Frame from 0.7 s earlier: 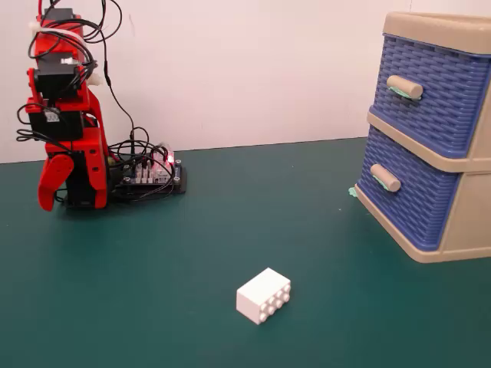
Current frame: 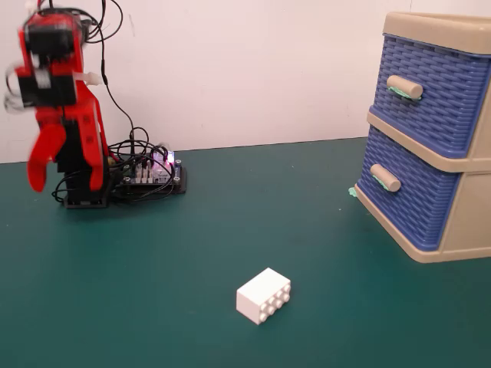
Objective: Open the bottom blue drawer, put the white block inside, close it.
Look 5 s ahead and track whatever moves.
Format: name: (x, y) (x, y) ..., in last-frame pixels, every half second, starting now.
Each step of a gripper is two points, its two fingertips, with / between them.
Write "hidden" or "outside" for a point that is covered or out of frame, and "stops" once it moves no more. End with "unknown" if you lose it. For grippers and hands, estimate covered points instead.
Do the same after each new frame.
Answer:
white block: (263, 296) (263, 296) (263, 296) (263, 296) (263, 296) (263, 296) (263, 296) (263, 296) (263, 296) (263, 296) (249, 282)
blue drawer with beige handle: (437, 185) (437, 185) (437, 185) (437, 185) (432, 185) (407, 186) (382, 187) stops
gripper: (50, 207)/(89, 203) (239, 172)/(268, 149) (338, 209)/(345, 178) (399, 181)/(401, 148) (409, 185)/(411, 179) (372, 179)/(375, 174) (294, 166)/(296, 163) (211, 160)/(241, 131) (242, 258)/(281, 252) (267, 310)/(304, 314) (267, 311)/(287, 317)

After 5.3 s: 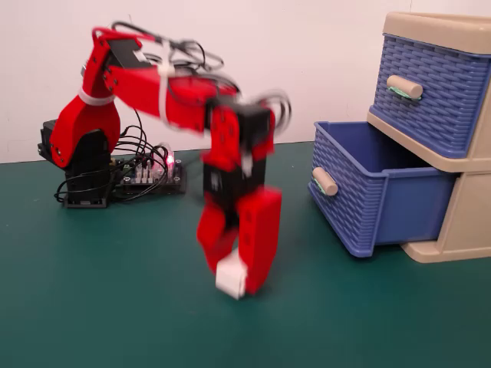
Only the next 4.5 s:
white block: (239, 272) (343, 87) (372, 149) hidden hidden hidden hidden hidden hidden hidden
blue drawer with beige handle: (382, 187) (382, 187) (382, 187) (382, 187) (382, 187) (413, 186) (435, 185) stops
gripper: (254, 283)/(272, 288) (385, 77)/(401, 59) (386, 98)/(409, 73) (295, 103)/(325, 84) (297, 175)/(327, 163) (349, 187)/(376, 170) (388, 181)/(411, 158) (162, 144)/(206, 133) (61, 228)/(97, 225) (59, 219)/(94, 216)

